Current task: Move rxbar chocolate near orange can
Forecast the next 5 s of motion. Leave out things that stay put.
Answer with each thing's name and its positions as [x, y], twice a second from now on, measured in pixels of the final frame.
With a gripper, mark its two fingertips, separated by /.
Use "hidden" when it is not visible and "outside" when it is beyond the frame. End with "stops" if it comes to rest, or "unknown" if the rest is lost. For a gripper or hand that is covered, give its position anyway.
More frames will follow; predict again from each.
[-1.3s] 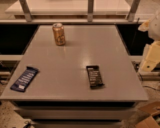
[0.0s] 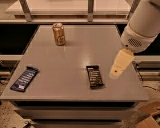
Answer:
black chocolate RXBAR: [95, 77] [95, 77] [95, 77] [95, 77] [95, 77] [95, 77] [95, 77] [92, 79] [92, 77] [92, 69] [90, 64]
robot gripper: [112, 78]/[122, 50] [99, 81]/[116, 56] [86, 85]/[110, 61] [80, 85]/[112, 66] [76, 85]/[111, 68] [79, 85]/[106, 72] [82, 83]/[102, 73] [84, 82]/[98, 76] [86, 78]/[96, 72] [88, 70]/[97, 64] [86, 65]/[94, 59]

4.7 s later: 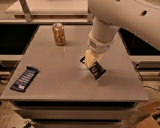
black chocolate RXBAR: [93, 66] [89, 62] [84, 56] [78, 48] [76, 47] [74, 47] [72, 46] [70, 43] [70, 42] [72, 42] [72, 41]
robot gripper: [88, 67]/[97, 61] [85, 64]/[93, 57] [80, 57]/[88, 51] [74, 50]/[81, 43] [72, 48]/[78, 42] [70, 49]/[76, 43] [68, 48]/[73, 42] [66, 46]/[71, 40] [66, 44]/[72, 38] [68, 44]/[73, 38] [69, 44]/[74, 37]

